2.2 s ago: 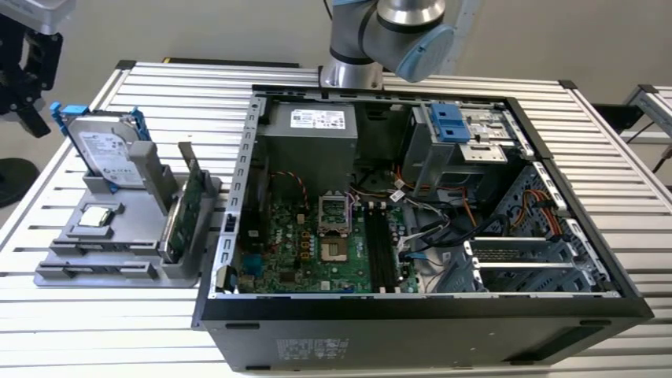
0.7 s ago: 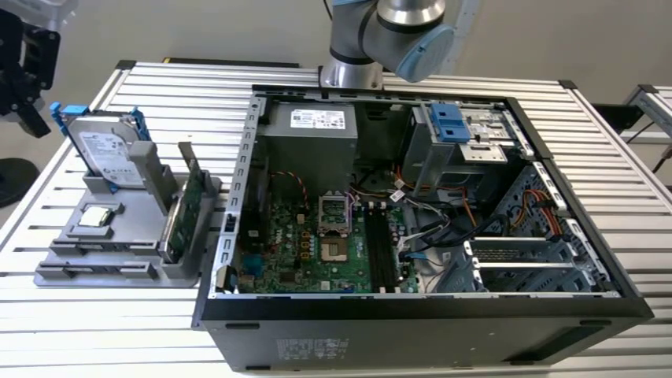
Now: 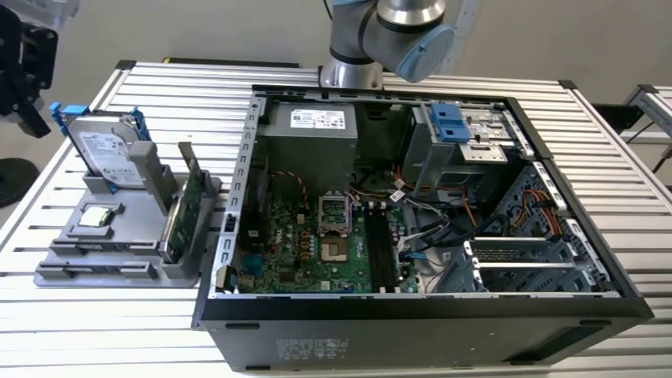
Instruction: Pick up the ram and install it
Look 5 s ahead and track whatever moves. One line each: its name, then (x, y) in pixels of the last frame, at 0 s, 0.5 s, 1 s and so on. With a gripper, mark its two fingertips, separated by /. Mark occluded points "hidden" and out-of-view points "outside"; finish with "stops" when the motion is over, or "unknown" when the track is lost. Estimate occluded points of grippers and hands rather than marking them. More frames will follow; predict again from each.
gripper: (37, 135)/(37, 135) (37, 135)/(37, 135) (37, 135)/(37, 135) (38, 137)/(38, 137) (41, 140)/(41, 140) (41, 141)/(41, 141) (60, 114)/(7, 155) (65, 107)/outside stops

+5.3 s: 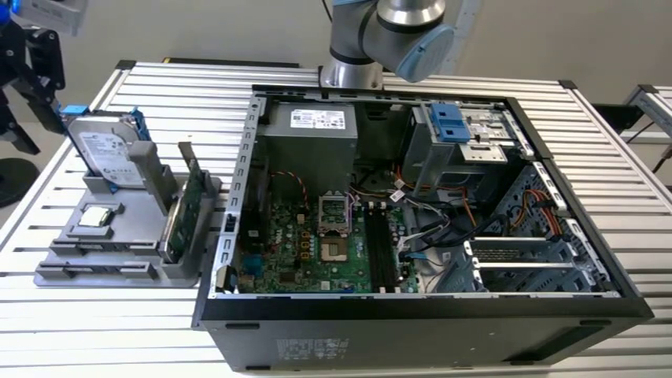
gripper: (66, 110)/(2, 162) (66, 112)/(3, 164) (66, 112)/(4, 164) (67, 113)/(5, 165) (67, 114)/(6, 167) (67, 115)/(8, 168) (67, 116)/(9, 169) (68, 117)/(10, 170) stops

